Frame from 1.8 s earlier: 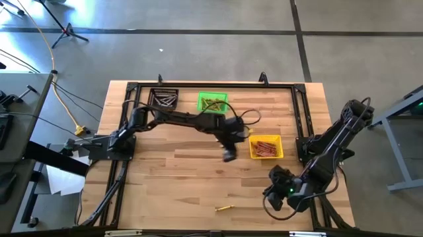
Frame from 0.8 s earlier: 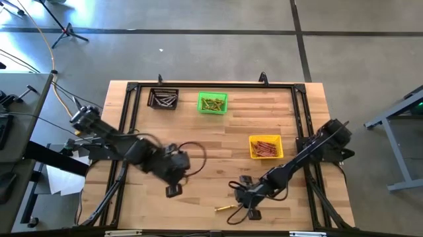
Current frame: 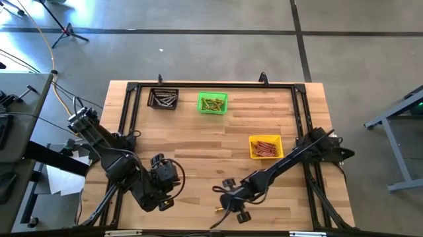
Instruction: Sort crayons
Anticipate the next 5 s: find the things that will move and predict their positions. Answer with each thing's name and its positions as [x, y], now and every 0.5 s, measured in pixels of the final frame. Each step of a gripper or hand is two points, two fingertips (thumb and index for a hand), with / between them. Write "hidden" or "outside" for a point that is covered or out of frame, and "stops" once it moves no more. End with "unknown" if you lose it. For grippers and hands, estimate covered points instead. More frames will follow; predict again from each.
yellow crayon: [224, 208] [222, 202] [221, 201] hidden hidden [213, 103] stops
robot's left gripper: [179, 180]/[180, 182] [180, 179]/[180, 182] [180, 178]/[181, 180] [178, 174]/[178, 177] [171, 161]/[172, 164] [159, 141]/[159, 144] [155, 138]/[156, 140] [156, 133]/[157, 135] [157, 129]/[158, 131] [159, 124]/[161, 126] [163, 122]/[164, 124]
robot's right gripper: [228, 209]/[227, 206] [224, 204]/[223, 200] [227, 201]/[227, 201] [223, 183]/[223, 182] [217, 125]/[217, 124] [218, 98]/[218, 97] [214, 100]/[216, 98] [225, 121]/[226, 118] [247, 140]/[247, 136] [252, 133]/[252, 130] [259, 130]/[259, 127]

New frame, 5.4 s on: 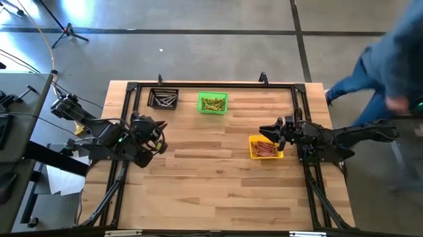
bare hand on the left: [405, 111]/[396, 113] [393, 195]/[384, 192] outside outside outside outside outside outside outside outside outside
robot's left gripper: [165, 122]/[167, 123] [165, 120]/[167, 122] [165, 120]/[167, 122] [165, 120]/[167, 122] [166, 121]/[167, 122] [174, 133]/[175, 135] [174, 144]/[175, 145] [169, 142]/[170, 143] [167, 137]/[167, 138] [165, 132]/[165, 133] [163, 124]/[163, 125]
robot's right gripper: [260, 131]/[259, 128] [262, 121]/[263, 120] [260, 125]/[261, 123] [265, 122]/[265, 120] [265, 123]/[266, 121] [264, 126]/[265, 124] stops

